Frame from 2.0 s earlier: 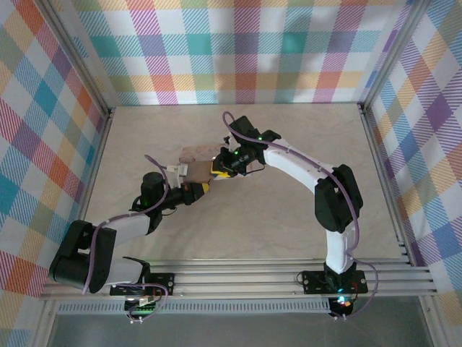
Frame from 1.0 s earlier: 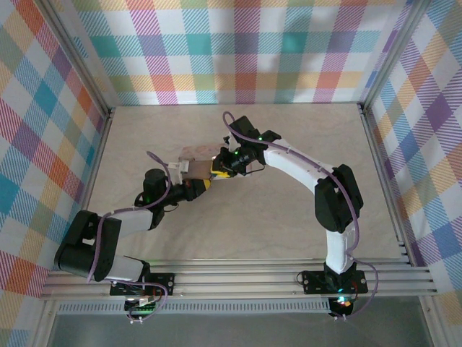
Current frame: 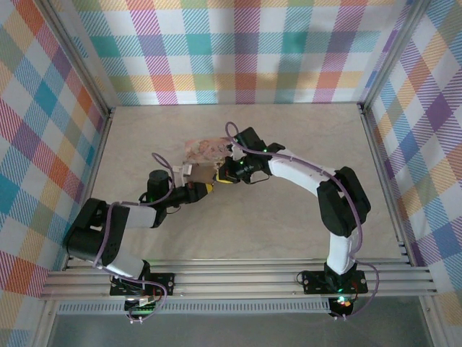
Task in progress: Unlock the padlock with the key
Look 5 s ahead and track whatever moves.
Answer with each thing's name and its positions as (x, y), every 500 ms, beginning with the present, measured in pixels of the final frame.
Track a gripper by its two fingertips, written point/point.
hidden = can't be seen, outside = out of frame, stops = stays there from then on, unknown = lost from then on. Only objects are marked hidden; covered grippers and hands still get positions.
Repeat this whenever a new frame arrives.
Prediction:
small blue padlock: (216, 178) (218, 181) (219, 181) (221, 183) (222, 185) hidden hidden hidden hidden hidden hidden
small metal key: (213, 184) (215, 187) (216, 188) (217, 190) (211, 191) (200, 193) (193, 194) (193, 194) (194, 195) (195, 195) (198, 193)
robot's left gripper: (211, 187)/(211, 187) (214, 191)/(214, 191) (215, 191)/(215, 191) (218, 194)/(218, 194) (209, 192)/(209, 192) (193, 192)/(193, 192) (191, 198)/(191, 198) (191, 200)/(191, 200) (191, 200)/(191, 200) (192, 200)/(192, 200) (197, 199)/(197, 199)
robot's right gripper: (218, 180)/(218, 180) (221, 184)/(221, 184) (221, 185)/(221, 185) (223, 187)/(223, 187) (224, 197)/(233, 195) (213, 185)/(227, 182) (216, 185)/(230, 184) (218, 183)/(228, 182) (220, 181)/(225, 180) (222, 187)/(227, 186) (220, 182)/(224, 183)

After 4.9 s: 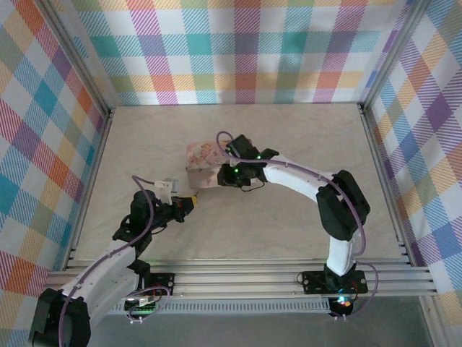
pink illustrated tin box: (220, 163) (221, 165) (222, 166) (222, 168) (220, 167) (218, 173) (217, 174) (218, 171) (218, 166) stops
small blue padlock: hidden hidden hidden (219, 181) (216, 178) (212, 196) (212, 198) (215, 193) (219, 189) hidden hidden
small metal key: (197, 194) (202, 191) (208, 188) (213, 185) (215, 184) (211, 187) (197, 195) (192, 200) stops
robot's left gripper: (195, 199)/(195, 199) (205, 196)/(205, 196) (208, 190)/(208, 190) (210, 189)/(210, 189) (214, 189)/(214, 189) (211, 187)/(211, 187) (193, 202)/(193, 202) (191, 207)/(191, 207) stops
robot's right gripper: (220, 182)/(224, 182) (218, 182)/(222, 183) (218, 180)/(221, 182) (218, 180)/(221, 181) (217, 178)/(220, 180) (216, 176)/(216, 176) (214, 204)/(214, 204) (232, 197)/(232, 197) (221, 201)/(233, 199) (210, 192)/(224, 189) (213, 189)/(224, 187)

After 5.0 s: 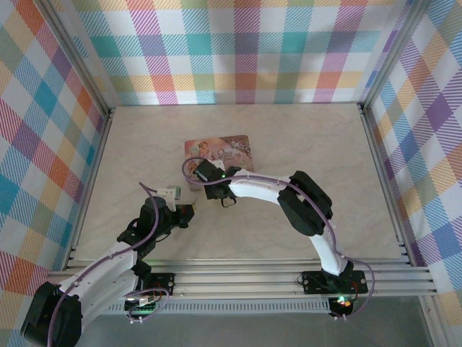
pink illustrated tin box: (219, 163) (218, 160) (216, 164) (214, 168) (212, 170) stops
small metal key: (195, 202) (196, 202) (200, 201) (204, 200) (207, 195) (210, 196) (208, 193) (207, 190) stops
robot's left gripper: (193, 206)/(193, 206) (193, 207)/(193, 207) (195, 207)/(195, 207) (201, 205)/(201, 205) (205, 200)/(205, 200) (207, 200)/(207, 200) (206, 196)/(206, 196) (203, 193)/(203, 193) stops
robot's right gripper: (213, 189)/(224, 187) (219, 183)/(225, 182) (218, 184)/(222, 184) (215, 188)/(219, 188) (211, 185)/(215, 186) (211, 185)/(215, 186) (210, 185)/(214, 186) stops

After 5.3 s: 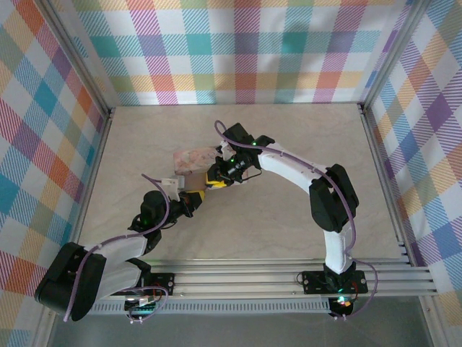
small blue padlock: (209, 186) (209, 185) (210, 185) (210, 185) (211, 185) (213, 187) (215, 191) (216, 196) stops
small metal key: (205, 189) (205, 188) (207, 188) (208, 188) (210, 188) (211, 189) (213, 194) (214, 199) stops
robot's left gripper: (202, 192)/(202, 192) (202, 191)/(202, 191) (204, 191)/(204, 191) (206, 191)/(206, 191) (208, 191)/(208, 191) (210, 190)/(210, 190) (213, 200)/(213, 200) stops
robot's right gripper: (208, 183)/(212, 184) (208, 183)/(211, 184) (208, 182)/(212, 184) (209, 183)/(213, 184) (211, 184)/(214, 185) (212, 184)/(215, 185) (213, 192)/(216, 193) (210, 197)/(222, 200) (209, 193)/(220, 198) (210, 190)/(220, 195) (208, 189)/(219, 194)

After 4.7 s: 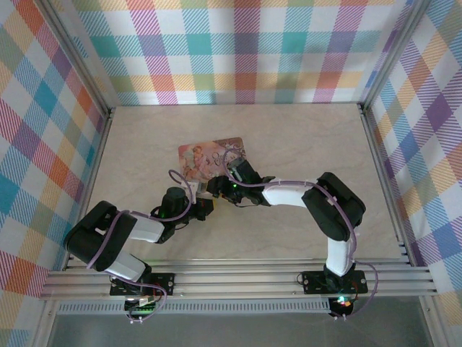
robot's right gripper: (209, 189)/(219, 194) (208, 189)/(219, 195) (213, 193)/(218, 195) (215, 194)/(218, 195) (213, 196)/(222, 200) (214, 197)/(225, 203) (215, 195)/(221, 200) (213, 193)/(220, 199) stops

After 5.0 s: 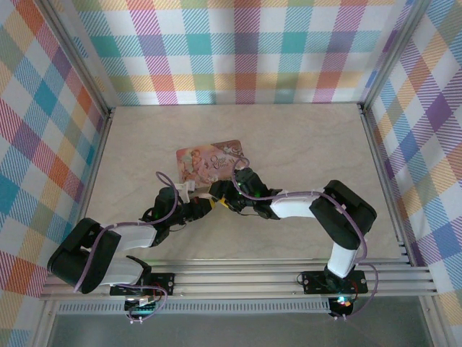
pink illustrated tin box: (211, 169) (212, 167) (214, 165) (214, 164) (214, 166) (217, 172) (217, 173) stops
small blue padlock: (214, 199) (214, 197) (212, 193) (212, 192) (216, 195) (223, 202) (226, 203) (226, 204) hidden hidden (228, 203)
small metal key: (212, 202) (212, 200) (210, 197) (210, 196) (214, 200) (219, 208) (219, 210) (219, 210) hidden hidden (223, 207)
robot's left gripper: (213, 203)/(213, 203) (213, 201)/(213, 201) (211, 199)/(211, 199) (211, 200)/(211, 200) (208, 205)/(214, 203) (196, 205)/(204, 203) stops
robot's right gripper: (210, 193)/(219, 201) (209, 193)/(216, 198) (207, 194)/(212, 198) (212, 197)/(213, 197) (217, 201)/(217, 201) (227, 208)/(227, 208) (237, 213)/(237, 213) (225, 210)/(237, 209) (219, 206)/(230, 204) (224, 204)/(225, 203) (229, 205)/(230, 204)

